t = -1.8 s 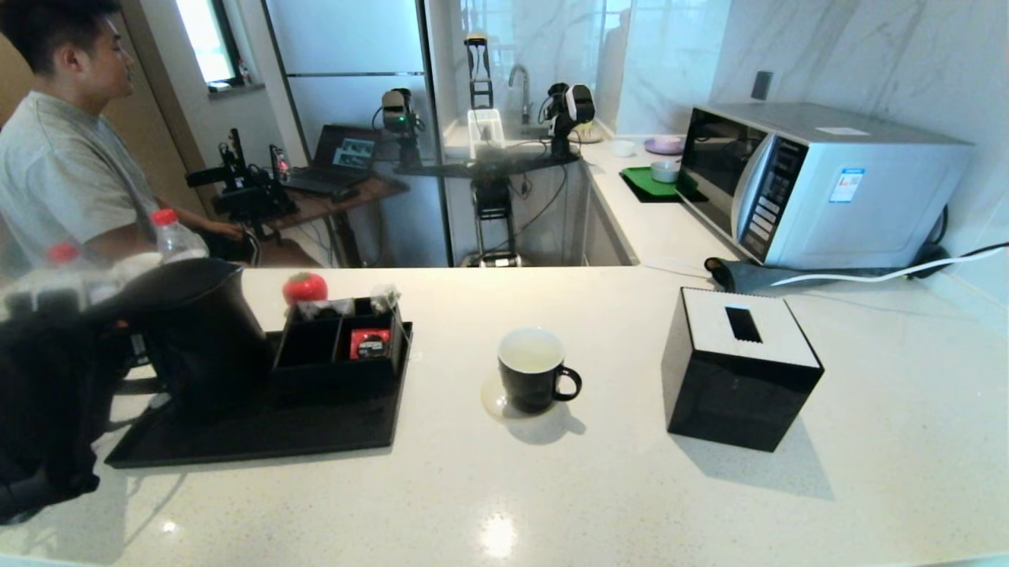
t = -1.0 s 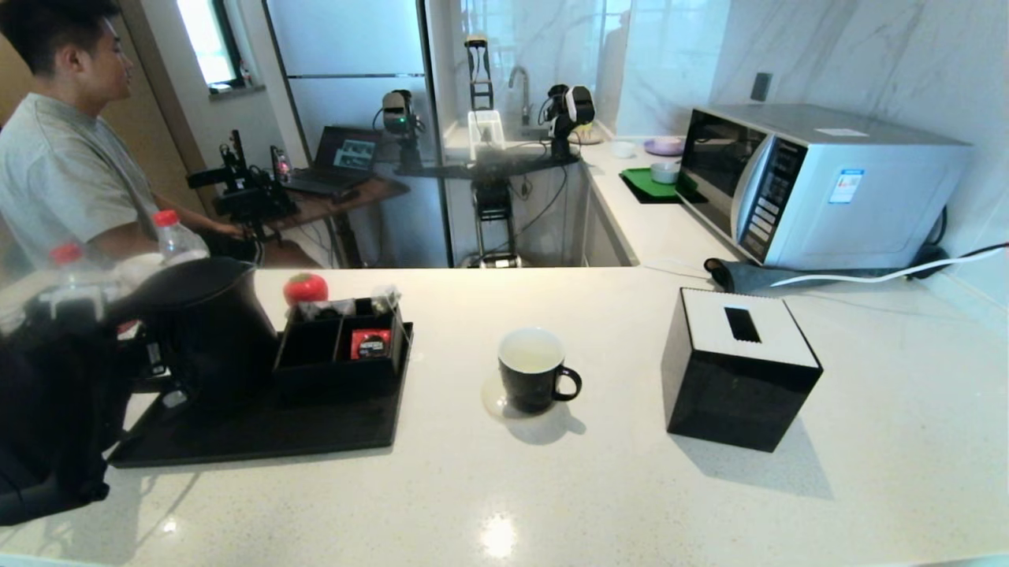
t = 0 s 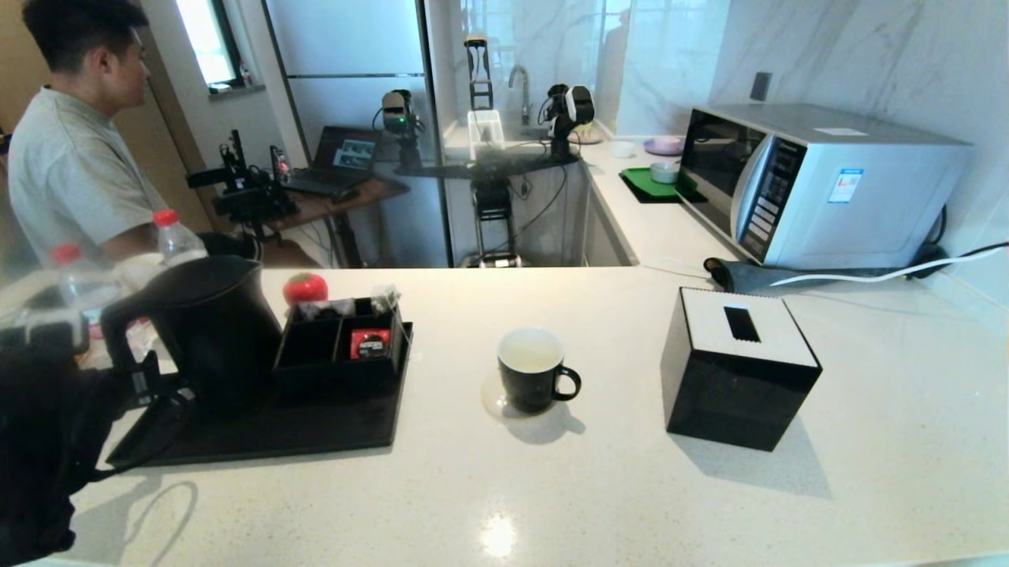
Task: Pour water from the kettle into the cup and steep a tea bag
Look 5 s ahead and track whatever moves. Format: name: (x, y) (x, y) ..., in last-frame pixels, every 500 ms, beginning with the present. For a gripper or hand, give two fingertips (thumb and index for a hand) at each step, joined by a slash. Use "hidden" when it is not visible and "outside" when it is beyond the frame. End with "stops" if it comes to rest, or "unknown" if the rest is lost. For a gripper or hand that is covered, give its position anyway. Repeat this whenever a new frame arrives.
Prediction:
hand on the right: (237, 233)/(246, 241) (235, 235)/(244, 242) (316, 178)/(330, 183) (333, 175)/(348, 179) (339, 181)/(355, 184) stops
robot's left gripper: (60, 366)/(153, 346) (46, 378)/(112, 363) (77, 377)/(80, 376) (140, 362)/(143, 362) (211, 368)/(214, 369) (224, 357)/(227, 358) (280, 299)/(290, 300) (311, 282)/(365, 286) (326, 296)/(391, 301) (348, 290)/(411, 299) (357, 268)/(417, 282)

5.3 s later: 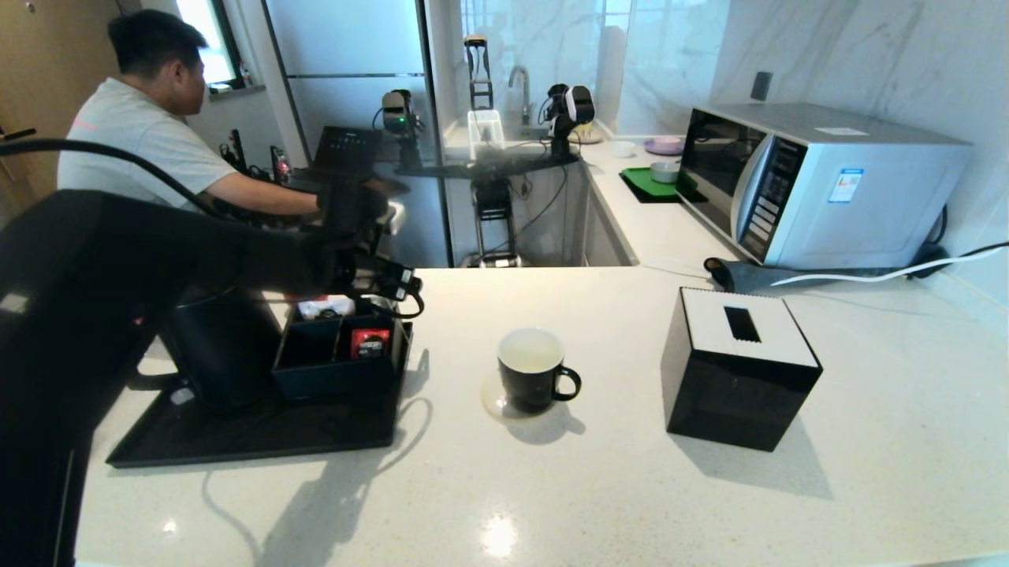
robot's left gripper: (363, 262)/(421, 278) (369, 264)/(425, 282) (372, 262)/(428, 280) (385, 267)/(412, 275) (398, 272)/(399, 273) (396, 266)/(398, 267) (391, 257)/(393, 257) (389, 248)/(391, 248) (371, 238)/(408, 250) (366, 246)/(417, 262) (366, 255)/(421, 272)

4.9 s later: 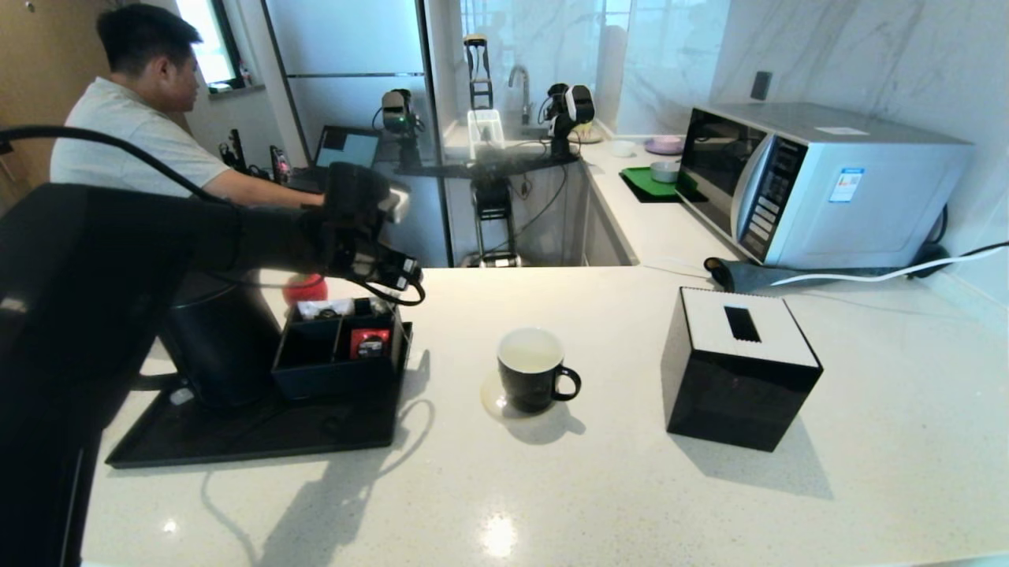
tea bag with string and tag: (382, 304) hidden hidden hidden hidden hidden hidden (369, 283) (364, 266) (359, 246) (361, 232)
robot's left gripper: (366, 253)/(421, 269) (365, 264)/(421, 281) (368, 267)/(423, 284) (368, 270)/(422, 287) (382, 272)/(410, 281) (396, 277)/(397, 278) (393, 270)/(395, 270) (388, 252)/(389, 253) (375, 231)/(377, 232) (372, 211)/(374, 211) (369, 193)/(371, 193)

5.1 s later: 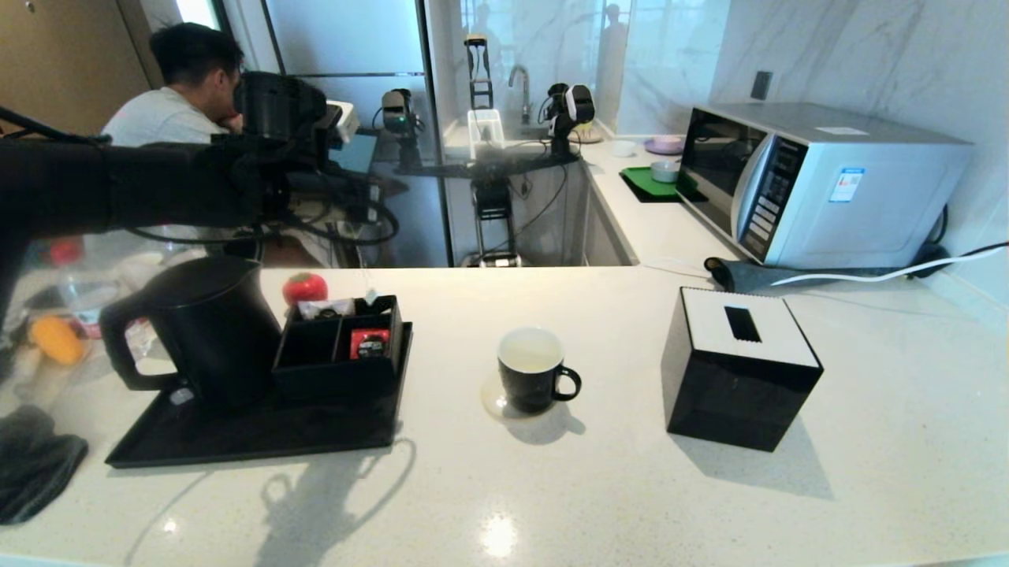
tea bag with string and tag: (361, 230) (375, 216) (373, 205) (369, 214) (370, 223) (382, 217) (396, 213) (402, 207) (408, 203) (413, 201) (412, 193)
robot's left gripper: (370, 191)/(371, 191) (391, 169)/(392, 169) (398, 149)/(400, 149) (394, 163)/(396, 163) (395, 169)/(397, 169) (411, 163)/(413, 163) (436, 155)/(438, 155) (438, 151)/(440, 151) (442, 139)/(444, 140) (451, 135)/(454, 135) (450, 124)/(452, 124)
robot's right gripper: outside outside outside outside outside (924, 348)/(926, 347) (673, 227)/(683, 221) (537, 260)/(574, 231) (466, 283)/(518, 240) (406, 277)/(471, 230) (390, 290)/(458, 239)

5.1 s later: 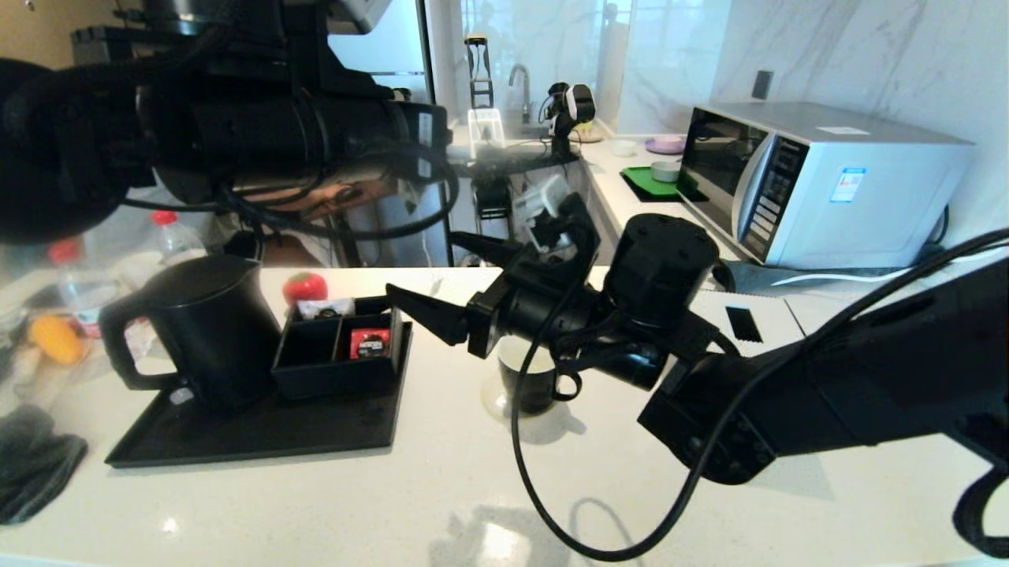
robot's left gripper: (449, 123)/(451, 123) (452, 115)/(454, 115) (463, 112)/(465, 112) (467, 116)/(469, 116) stops
robot's right gripper: (389, 287)/(458, 238) (395, 321)/(459, 270) (393, 325)/(457, 275) (387, 320)/(450, 266) (389, 317)/(451, 262) (389, 316)/(452, 262) (404, 305)/(442, 272) (424, 288)/(425, 287) stops

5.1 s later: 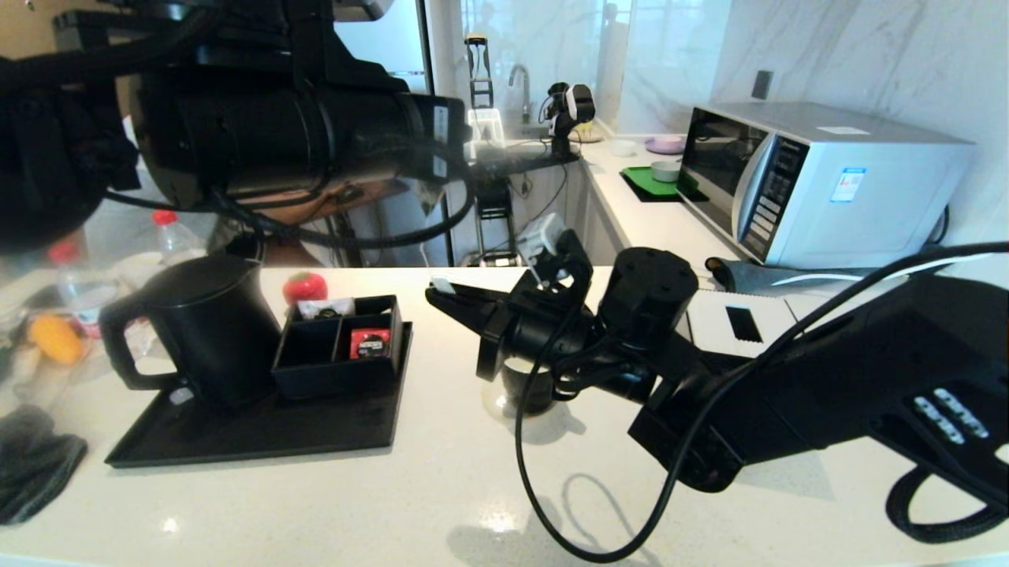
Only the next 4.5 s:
tea bag with string and tag: (429, 195) (429, 195) (429, 195) (431, 195) (432, 197) (432, 197) (432, 198) (428, 212) (423, 231) (429, 247)
robot's left gripper: (469, 119)/(471, 119) (469, 119)/(471, 119) (469, 119)/(471, 119) (470, 119)/(472, 119) (471, 119)/(474, 119) (471, 119)/(473, 119) (471, 119)/(474, 119) (471, 119)/(473, 119) (467, 157)/(470, 157) (467, 174)/(469, 175)
robot's right gripper: (429, 291)/(434, 287) (413, 310)/(450, 276) (405, 314)/(457, 269) (403, 317)/(459, 266) (402, 318)/(460, 266) (401, 318)/(461, 264) (421, 305)/(449, 279) (435, 293)/(437, 292) (449, 284)/(450, 283) (481, 258)/(483, 257)

